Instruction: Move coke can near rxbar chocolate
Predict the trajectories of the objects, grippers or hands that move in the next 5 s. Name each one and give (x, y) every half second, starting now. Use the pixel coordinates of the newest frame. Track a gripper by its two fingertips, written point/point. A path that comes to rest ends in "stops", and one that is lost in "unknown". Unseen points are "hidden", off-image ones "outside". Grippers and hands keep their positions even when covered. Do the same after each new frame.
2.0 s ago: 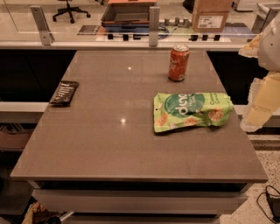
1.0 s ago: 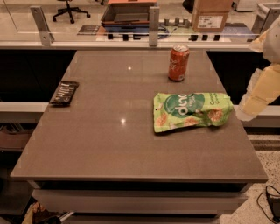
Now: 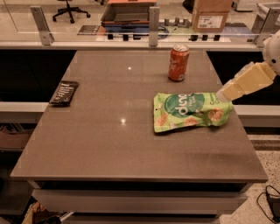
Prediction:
white robot gripper with cream fingers: (221, 97)/(264, 42) (205, 85)/(252, 42) (192, 80)/(237, 44) (186, 79)/(229, 48) (183, 74)/(223, 47) (181, 68)/(219, 43) (175, 65)/(211, 41) (171, 64)/(205, 40) (168, 64)/(201, 43) (169, 63)/(192, 48) (171, 59)/(181, 50)

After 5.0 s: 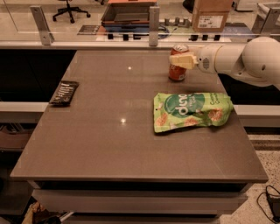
red coke can: (178, 63) (178, 63) (176, 62) (173, 59) (165, 53) (155, 50) (139, 50) (123, 55) (110, 63) (100, 70) (93, 74)
white robot gripper with cream fingers: (171, 59)/(181, 50) (170, 60)/(178, 50) (168, 59)/(177, 49) (164, 56)/(173, 47) (157, 51)/(166, 41) (147, 48)/(156, 37) (131, 49)/(140, 37) (114, 53)/(123, 41) (100, 61)/(110, 49) (90, 68)/(100, 57) (82, 72)/(92, 60)

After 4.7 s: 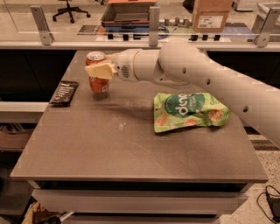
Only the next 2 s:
red coke can: (98, 72) (90, 75) (88, 76) stops
white robot gripper with cream fingers: (87, 70)/(97, 58) (79, 73)/(90, 61) (76, 75)/(87, 62) (76, 76)/(87, 64) (75, 77)/(87, 65)

